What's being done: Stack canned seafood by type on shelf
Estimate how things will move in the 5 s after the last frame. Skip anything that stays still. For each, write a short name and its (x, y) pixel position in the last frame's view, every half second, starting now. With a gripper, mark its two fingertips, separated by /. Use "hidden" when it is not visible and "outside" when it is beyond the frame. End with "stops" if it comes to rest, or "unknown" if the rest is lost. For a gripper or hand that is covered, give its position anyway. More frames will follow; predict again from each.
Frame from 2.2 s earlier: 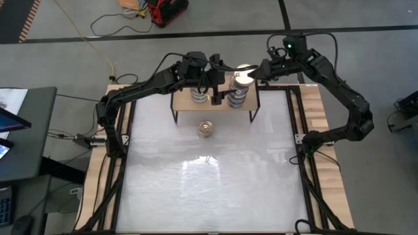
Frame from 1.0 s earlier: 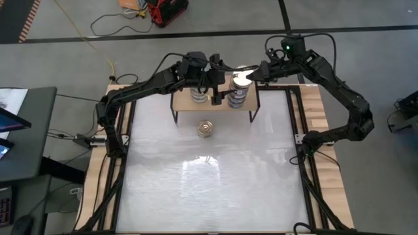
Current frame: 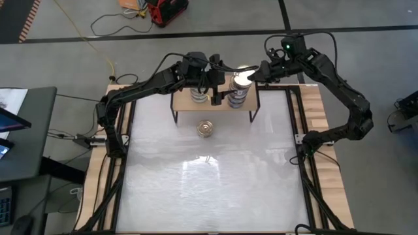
robot's left gripper: (235, 72)/(236, 90) (235, 72)/(236, 90) (235, 74)/(235, 92) (235, 78)/(233, 96) (234, 78)/(232, 96) (233, 78)/(232, 96) (232, 78)/(230, 97) (227, 108)/(221, 125) (216, 137)/(211, 151) (206, 132)/(204, 142) (202, 134)/(201, 139)
robot's right gripper: (247, 79)/(250, 81) (245, 79)/(249, 81) (245, 80)/(249, 82) (246, 80)/(250, 82) (245, 82)/(250, 83) (246, 84)/(251, 85) (246, 83)/(252, 84) (258, 91)/(263, 83) (250, 119)/(253, 107) (242, 132)/(245, 118) (235, 134)/(238, 121)

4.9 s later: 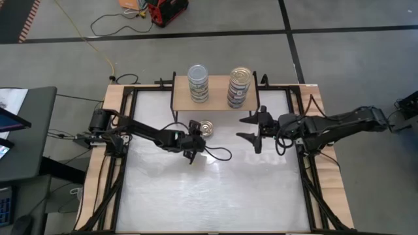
gold-lidded seafood can: (205, 129) (205, 129) (204, 145) (212, 151) (216, 154) (214, 152) (207, 143) (204, 139) (203, 137) (204, 143) (206, 155)
robot's left gripper: (202, 133)/(200, 139) (201, 137)/(201, 139) (199, 152)/(199, 152) (198, 159)/(198, 159) (195, 148)/(195, 155) (189, 146)/(191, 157) (189, 142)/(192, 152) (192, 139)/(193, 150) (193, 139)/(194, 149) (201, 149)/(200, 159) (209, 157)/(206, 168)
robot's right gripper: (237, 134)/(240, 120) (233, 139)/(235, 125) (234, 143)/(236, 130) (234, 147)/(236, 134) (228, 160)/(231, 145) (216, 157)/(221, 143) (207, 152)/(213, 143) (203, 158)/(207, 147) (209, 144)/(214, 133) (204, 153)/(206, 142) (208, 163)/(211, 152)

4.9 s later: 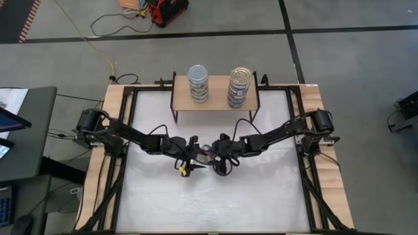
gold-lidded seafood can: (205, 154) (206, 157) (197, 159) (193, 160) (192, 160) (192, 160) (195, 158) (198, 155) (202, 154) (206, 155) (206, 152)
robot's left gripper: (208, 156)/(206, 167) (207, 161)/(205, 172) (197, 158)/(196, 169) (193, 156)/(193, 168) (190, 153)/(192, 166) (189, 155)/(191, 169) (192, 155)/(193, 162) (200, 150)/(200, 159) (204, 152)/(204, 160) (209, 153)/(209, 161) (208, 151)/(209, 160)
robot's right gripper: (208, 163)/(210, 151) (209, 162)/(212, 151) (210, 161)/(211, 154) (210, 164)/(211, 155) (211, 165)/(213, 153) (211, 165)/(213, 153) (217, 165)/(219, 152) (211, 164)/(212, 151) (211, 164)/(210, 148) (209, 159)/(210, 144) (209, 155)/(209, 147)

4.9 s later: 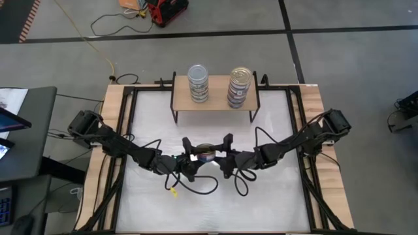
gold-lidded seafood can: (206, 153) (208, 147) (214, 138) (224, 122) (239, 83) (245, 76) stops
robot's left gripper: (209, 151)/(209, 160) (204, 148)/(207, 162) (195, 147)/(198, 163) (194, 145)/(197, 160) (201, 136)/(203, 152) (204, 133)/(205, 148) (203, 130)/(205, 146) (203, 127)/(205, 142) stops
robot's right gripper: (210, 156)/(209, 147) (210, 151)/(210, 143) (218, 144)/(220, 136) (225, 127)/(227, 121) (244, 88)/(246, 81) (251, 81)/(251, 73) (252, 79)/(252, 71) (250, 79)/(250, 70) stops

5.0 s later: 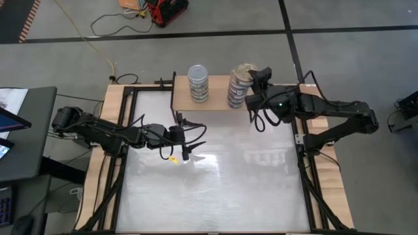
robot's left gripper: (203, 125)/(206, 141) (203, 125)/(206, 141) (203, 126)/(206, 142) (203, 127)/(206, 142) (203, 127)/(206, 142) (198, 126)/(200, 142) (182, 130)/(183, 146) (179, 126)/(182, 141) (183, 139)/(181, 155) (176, 136)/(175, 152) (172, 135)/(171, 150)
robot's right gripper: (249, 82)/(249, 70) (245, 83)/(245, 70) (244, 82)/(244, 69) (244, 82)/(244, 69) (242, 85)/(242, 72) (241, 101)/(245, 85) (258, 123)/(264, 106) (258, 139)/(262, 123) (266, 140)/(269, 124) (275, 134)/(276, 120) (279, 129)/(281, 115)

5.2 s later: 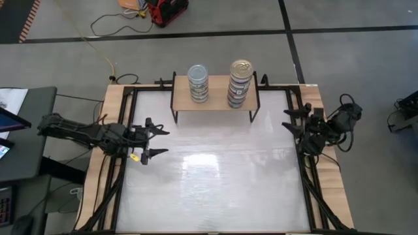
robot's left gripper: (170, 134)/(169, 149) (164, 132)/(163, 146) (163, 137)/(160, 151) (163, 143)/(158, 158) (164, 144)/(160, 157) (164, 140)/(162, 155) stops
robot's right gripper: (282, 124)/(284, 112) (282, 120)/(285, 108) (278, 123)/(282, 110) (276, 128)/(280, 114) (272, 135)/(275, 121) (269, 138)/(271, 125) (270, 137)/(273, 123) (269, 139)/(272, 125) stops

